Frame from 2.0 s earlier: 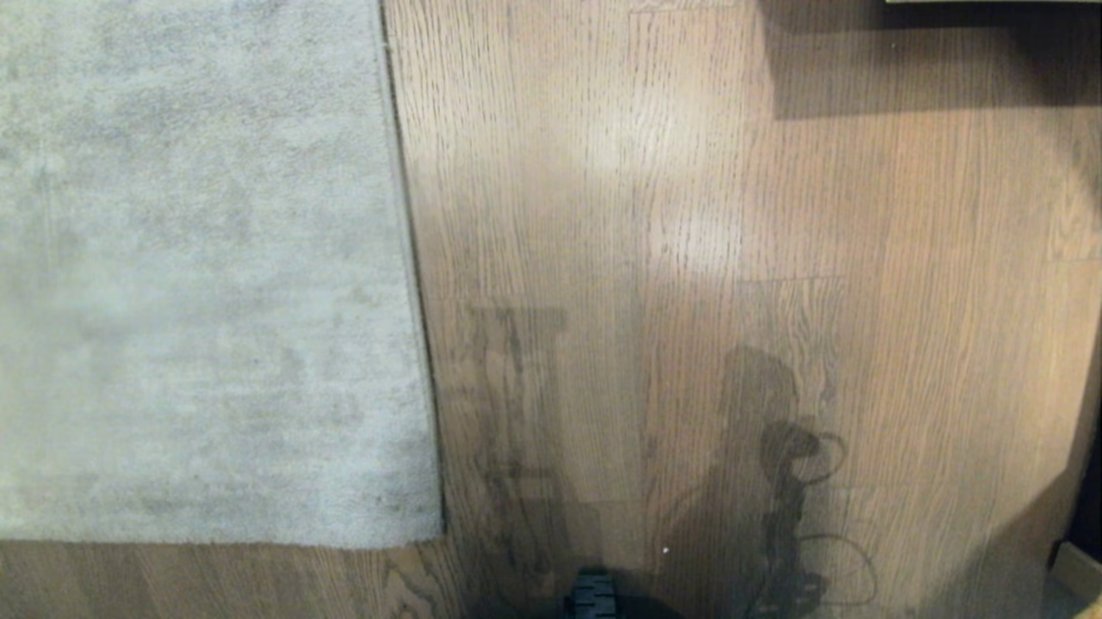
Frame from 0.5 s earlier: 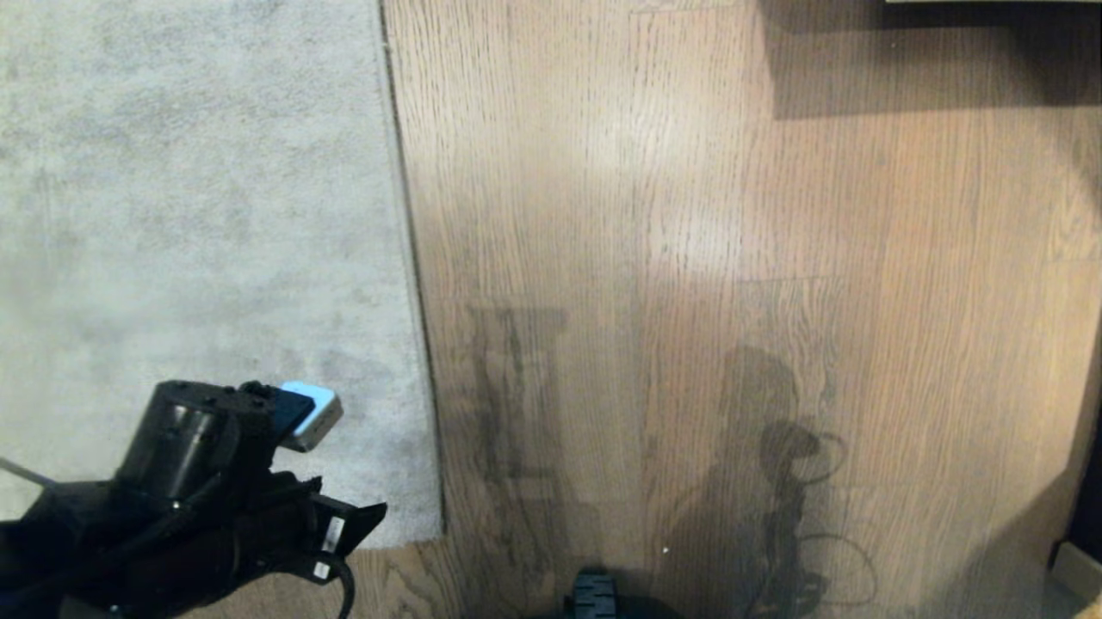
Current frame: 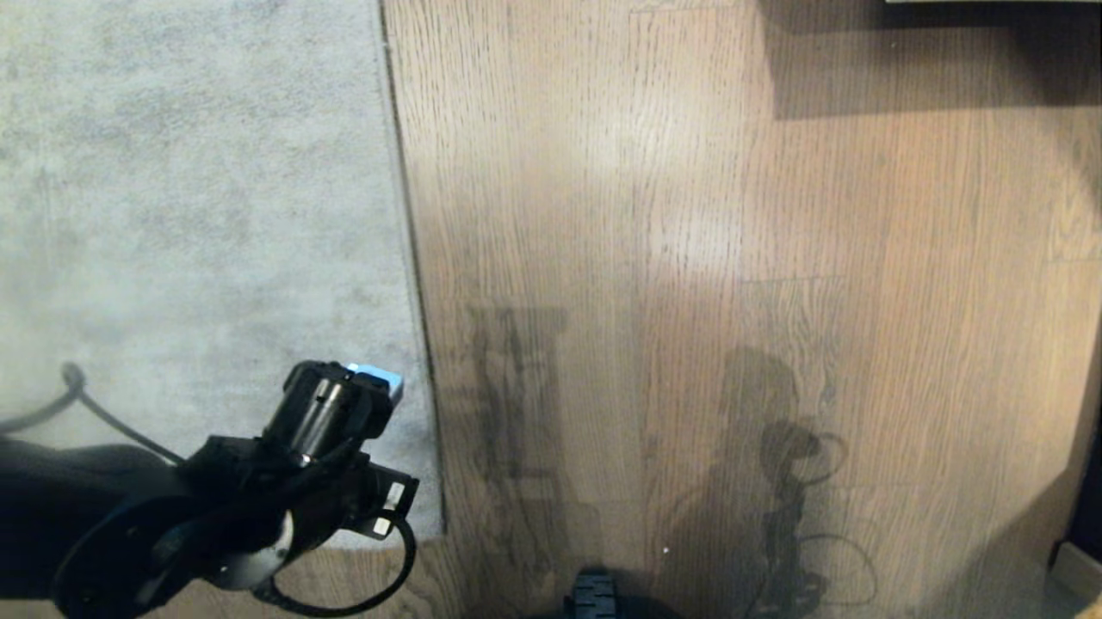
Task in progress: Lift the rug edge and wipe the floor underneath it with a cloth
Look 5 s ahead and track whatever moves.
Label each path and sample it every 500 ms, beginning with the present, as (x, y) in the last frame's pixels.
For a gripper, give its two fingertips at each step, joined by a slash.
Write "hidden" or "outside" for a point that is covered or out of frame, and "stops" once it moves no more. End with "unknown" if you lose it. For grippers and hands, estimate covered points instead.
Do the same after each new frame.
robot's left gripper: (341, 484)/(418, 513) (353, 460)/(430, 488) (365, 443)/(440, 470) (375, 427)/(446, 452) (365, 415)/(435, 440) (339, 409)/(412, 435) (302, 399)/(381, 425) (278, 373)/(364, 395) (286, 340)/(372, 361) (295, 365)/(380, 388) (284, 422)/(369, 446)

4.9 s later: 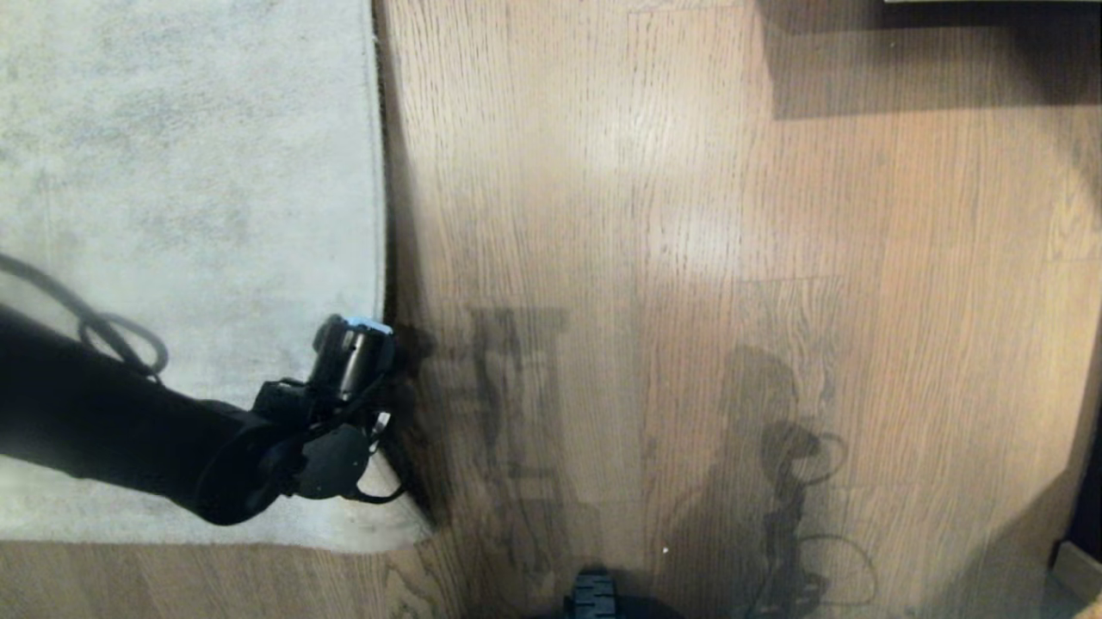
robot's left gripper: (286, 415)/(371, 440) (275, 457)/(362, 479) (277, 481)/(364, 498) (278, 497)/(364, 514) (300, 508)/(342, 517) (318, 512)/(324, 513) (307, 508)/(314, 509) (280, 493)/(288, 494) (257, 476)/(265, 477) (206, 471)/(215, 472) (216, 469)/(225, 470)

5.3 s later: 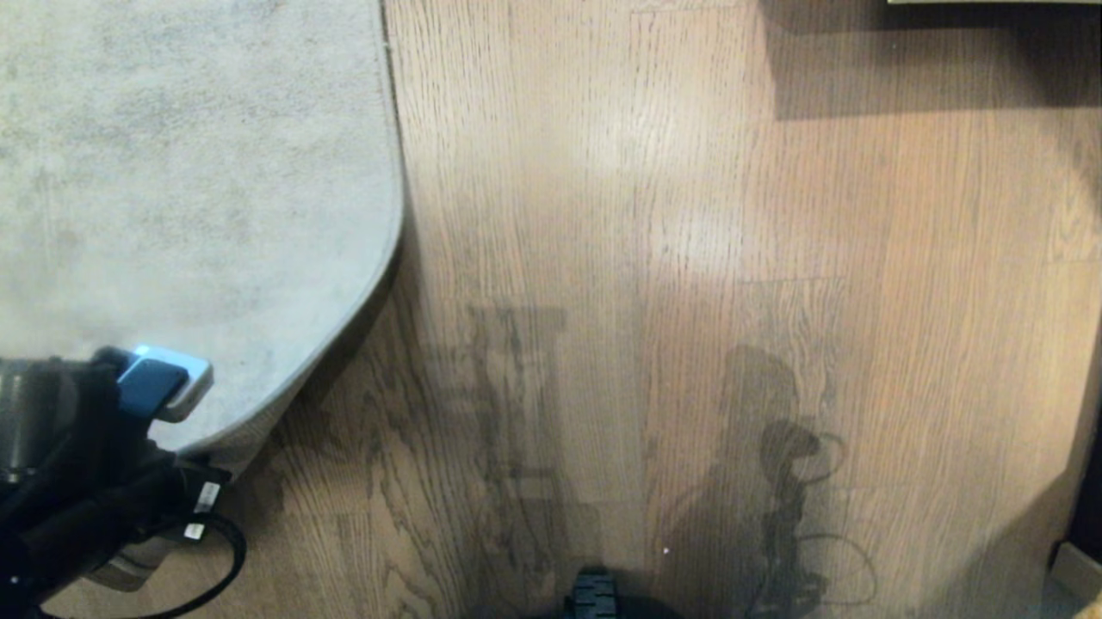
light grey rug: (179, 263) (177, 263) (176, 263) (177, 262) (176, 261) (176, 261) (176, 261) (176, 261) (176, 261) (199, 263) (219, 268)
robot's left gripper: (222, 478)/(231, 480) (204, 490)/(212, 492) (205, 499)/(213, 502) (209, 475)/(216, 479) (197, 475)/(203, 480) (200, 480)/(206, 485) stops

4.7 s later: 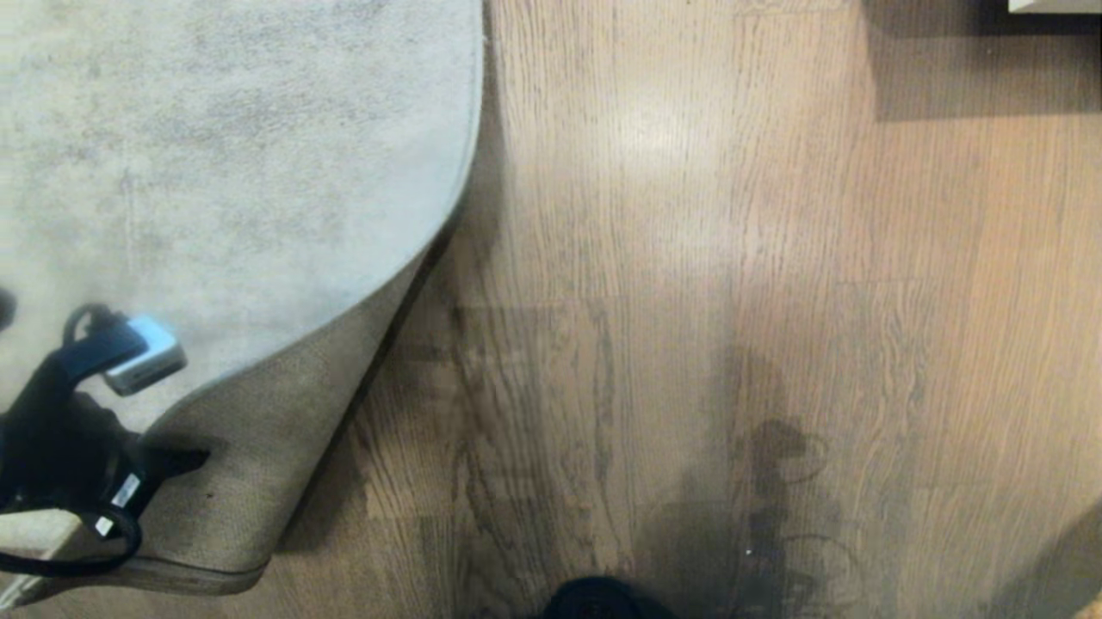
light grey rug: (207, 263) (224, 270) (232, 268) stops
orange cloth: hidden hidden hidden hidden hidden hidden hidden (1072, 545) (928, 461) (752, 409) (610, 378)
robot's left gripper: (208, 484)/(213, 489) (208, 484)/(213, 489) (226, 485)/(231, 490) (264, 488)/(268, 493) (271, 496)/(274, 503) (253, 488)/(254, 495) (258, 484)/(260, 491) (267, 479)/(269, 486) stops
robot's right gripper: outside outside outside outside outside outside outside (1089, 578)/outside (918, 466)/(927, 452) (720, 425)/(727, 413) (599, 403)/(610, 394)

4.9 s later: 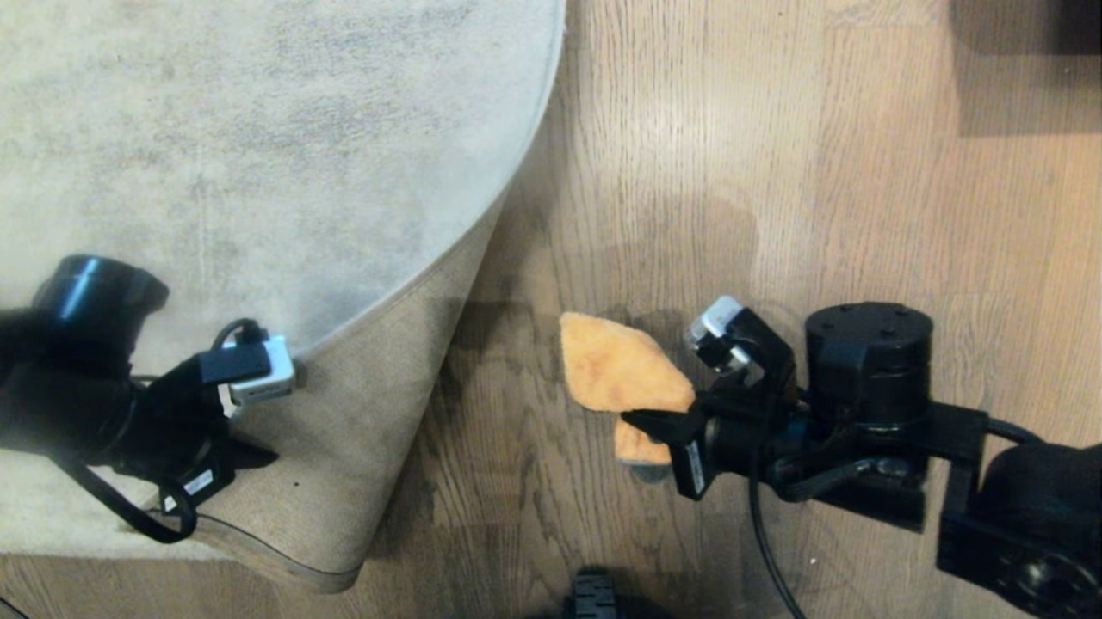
orange cloth: (627, 385) (562, 359) (529, 347) (514, 334) (509, 320) (527, 280) (578, 246) (534, 297) (496, 341) (498, 358) (498, 380)
robot's left gripper: (272, 481)/(274, 487) (271, 479)/(273, 485) (274, 483)/(275, 489) (275, 486)/(277, 492) (274, 484)/(276, 491) (273, 485)/(275, 491) (276, 484)/(278, 491) (273, 483)/(275, 489) (266, 485)/(268, 492) (262, 496)/(264, 503) (249, 502)/(251, 508)
robot's right gripper: (625, 404)/(635, 394) (553, 383)/(565, 378) (525, 370)/(536, 367) (514, 357)/(525, 354) (521, 337)/(533, 335) (555, 296)/(566, 296) (604, 264)/(615, 264) (506, 343)/(519, 340) (481, 370)/(495, 366) (482, 383)/(495, 379) (487, 411)/(500, 407)

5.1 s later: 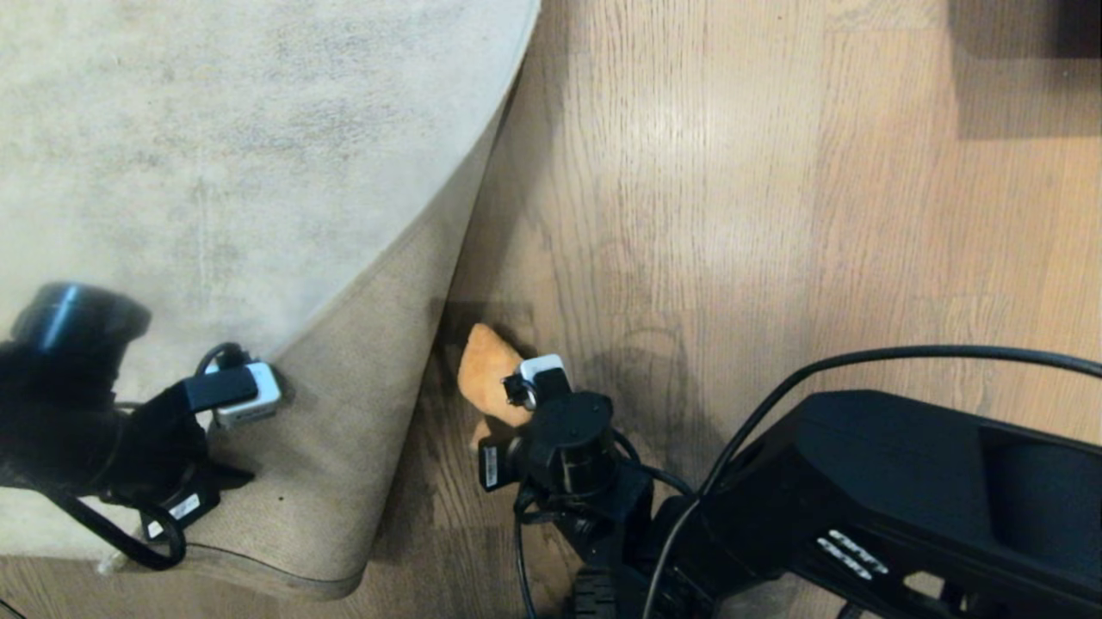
orange cloth: (498, 383) (504, 347) (541, 285) (588, 222) (542, 323) (521, 354) (525, 340) (567, 258) (650, 224) (635, 323) (560, 383)
robot's left gripper: (246, 503)/(248, 509) (236, 513)/(239, 520) (237, 513)/(239, 520) (238, 510)/(240, 517) (239, 512)/(241, 519) (239, 516)/(241, 523) (238, 523)/(241, 530) stops
robot's right gripper: (485, 412)/(498, 408) (505, 374)/(517, 371) (546, 294)/(557, 294) (583, 240)/(595, 241) (534, 353)/(548, 350) (506, 419)/(518, 416) (515, 371)/(526, 370) (585, 279)/(596, 280) (637, 240)/(650, 241) (625, 357)/(638, 355) (537, 410)/(550, 406)

